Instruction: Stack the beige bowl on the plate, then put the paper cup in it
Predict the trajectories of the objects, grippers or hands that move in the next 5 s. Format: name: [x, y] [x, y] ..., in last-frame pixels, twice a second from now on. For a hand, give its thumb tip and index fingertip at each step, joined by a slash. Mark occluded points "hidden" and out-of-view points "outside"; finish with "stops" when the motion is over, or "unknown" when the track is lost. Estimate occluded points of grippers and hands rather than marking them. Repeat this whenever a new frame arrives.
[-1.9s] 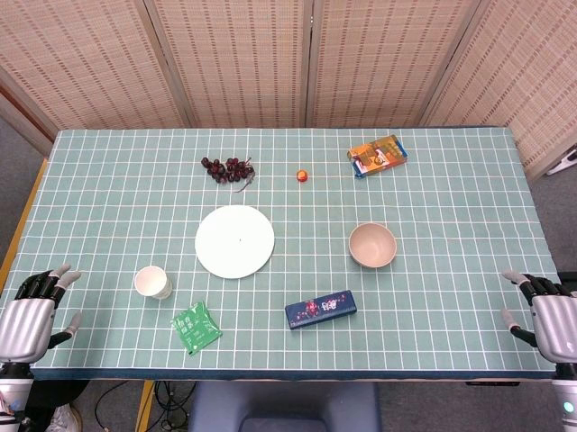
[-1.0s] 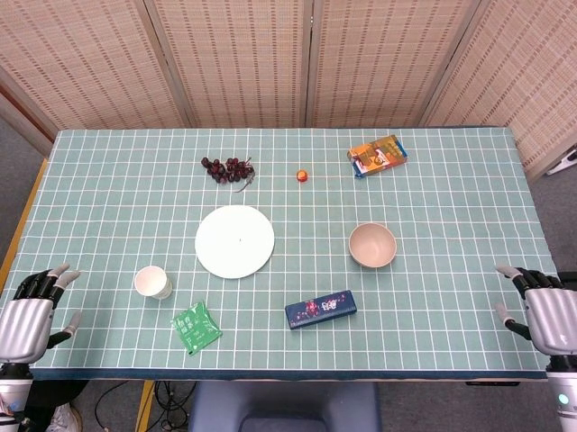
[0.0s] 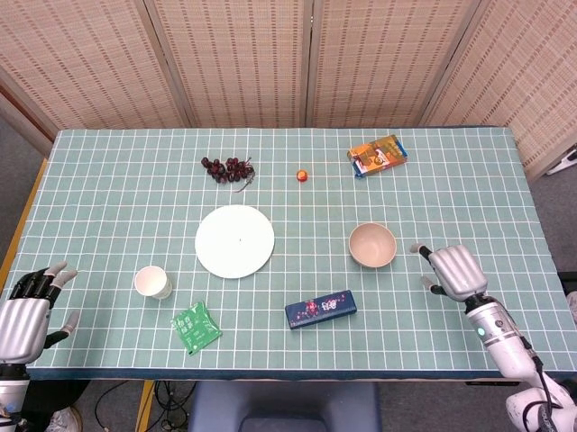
beige bowl: [372, 245] [372, 245] [372, 244] [369, 240] [331, 233] [279, 232] [256, 234] [237, 238] stops
left robot hand: [78, 311]/[77, 272] [75, 311]/[73, 272] [74, 311]/[72, 272] [75, 311]/[74, 272] [76, 311]/[75, 271] [74, 312]/[73, 272] [68, 314]/[67, 274] [63, 316]/[62, 275] [63, 317]/[61, 276] [77, 309]/[78, 268] [101, 303]/[109, 265]
right robot hand: [423, 277]/[410, 250] [398, 274]/[386, 253] [390, 269]/[383, 254] [378, 263]/[375, 255] [345, 255]/[341, 248] [297, 251]/[291, 245] [273, 253]/[266, 247] [252, 256]/[247, 249] [256, 258]/[234, 238] [300, 240]/[273, 206] [395, 240]/[377, 197]

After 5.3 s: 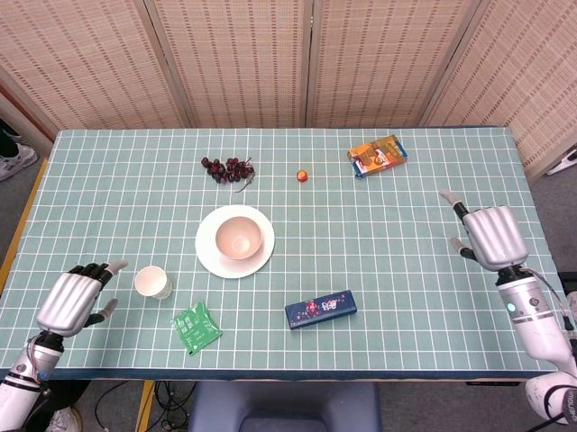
white paper cup: [152, 283] [152, 283] [152, 283] [152, 283] [155, 282] [168, 266] [185, 247] [225, 235] [240, 233] [237, 232] [235, 234]
left robot hand: [116, 300]/[127, 263] [134, 303]/[146, 265] [146, 307]/[164, 262] [157, 304]/[176, 261] [159, 302]/[174, 263] [172, 286]/[187, 249] [188, 266]/[205, 231] [229, 255]/[245, 220] [247, 250]/[259, 220] [246, 247]/[255, 218] [237, 246]/[245, 210]
right robot hand: [453, 239]/[440, 192] [465, 245]/[457, 196] [475, 248]/[467, 198] [483, 251]/[477, 201] [493, 261]/[489, 210] [498, 270]/[496, 219] [502, 277]/[501, 228] [509, 277]/[508, 227] [513, 278]/[512, 229] [515, 280]/[516, 231] [518, 281]/[520, 231]

